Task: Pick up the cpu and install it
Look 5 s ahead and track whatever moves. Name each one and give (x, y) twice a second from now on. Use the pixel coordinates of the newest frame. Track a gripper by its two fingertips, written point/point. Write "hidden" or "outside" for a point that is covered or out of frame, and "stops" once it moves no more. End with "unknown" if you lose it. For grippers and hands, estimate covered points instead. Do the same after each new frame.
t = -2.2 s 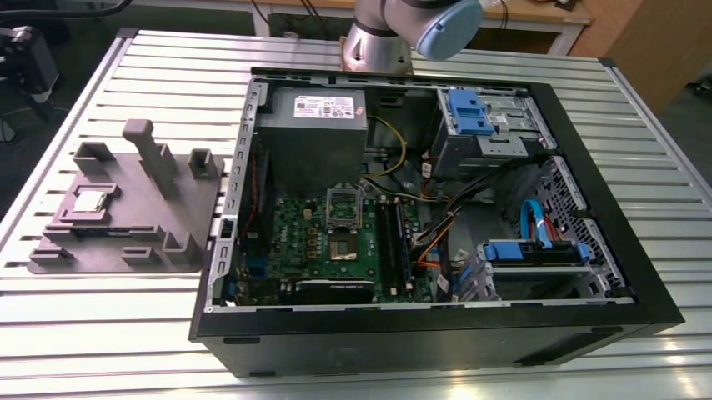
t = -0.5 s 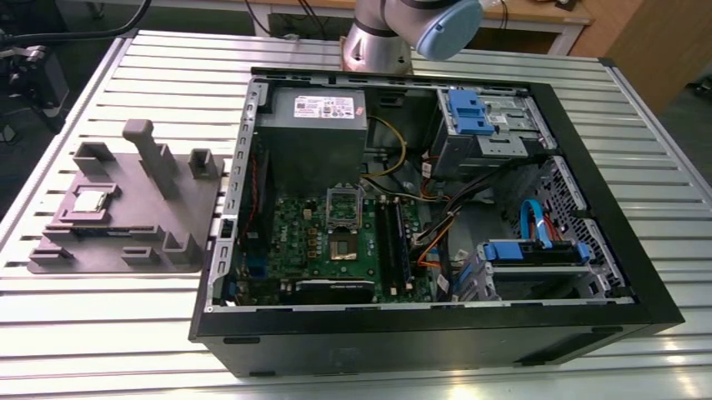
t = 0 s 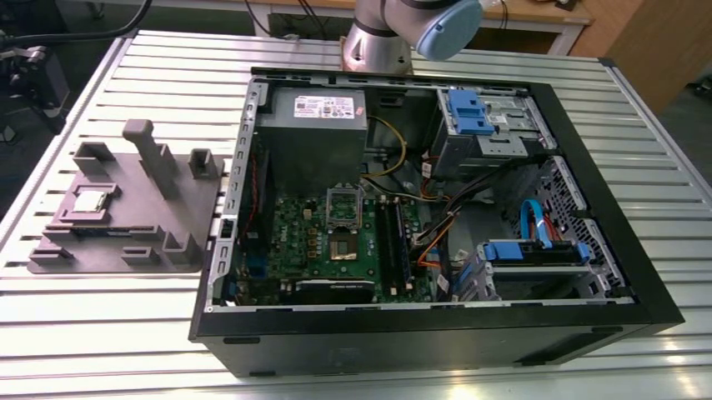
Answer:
gripper: (63, 139)/(13, 140) (65, 142)/(15, 142) (67, 144)/(18, 145) (70, 148)/(22, 149) (72, 150)/(24, 151) (73, 152)/(25, 152) (74, 152)/(26, 153) (74, 153)/(27, 154) stops

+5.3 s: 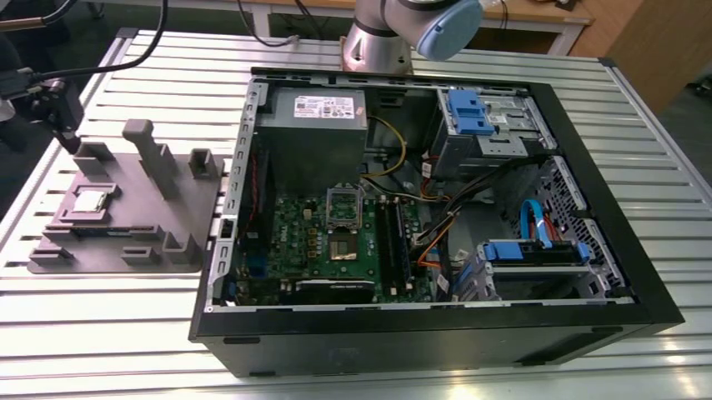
gripper: (79, 158)/(32, 159) (81, 162)/(35, 163) (84, 164)/(38, 165) (84, 165)/(38, 166) (84, 165)/(39, 166) (84, 165)/(39, 166) (86, 167)/(40, 168) (88, 173)/(43, 173) (90, 179)/(46, 179) stops

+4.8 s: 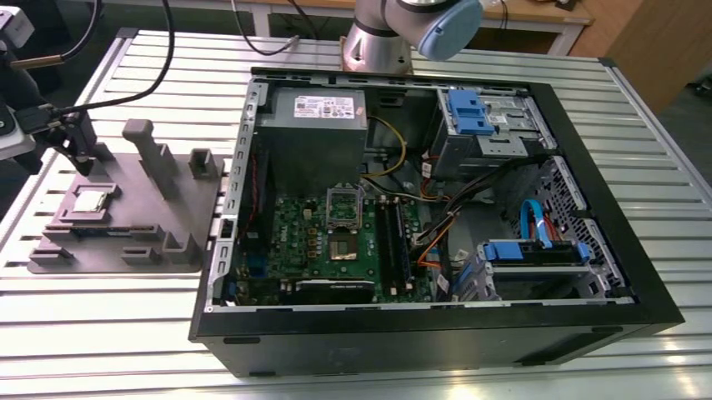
gripper: (91, 179)/(47, 180) (91, 179)/(47, 180) (91, 180)/(47, 180) (91, 180)/(48, 180) (91, 180)/(48, 180) (92, 181)/(48, 181) (93, 185)/(50, 185) (96, 190)/(53, 190) (100, 193)/(57, 194) (103, 197)/(61, 198) (106, 200)/(64, 201)

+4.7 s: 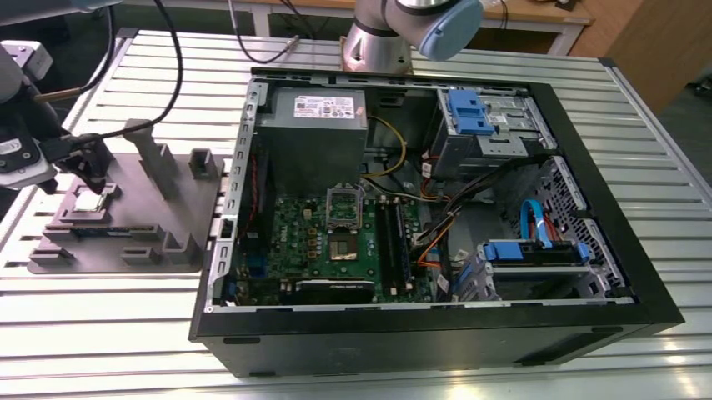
gripper: (104, 199)/(62, 200) (106, 201)/(65, 202) (108, 203)/(67, 204) (110, 206)/(70, 207) (113, 209)/(73, 209) stops

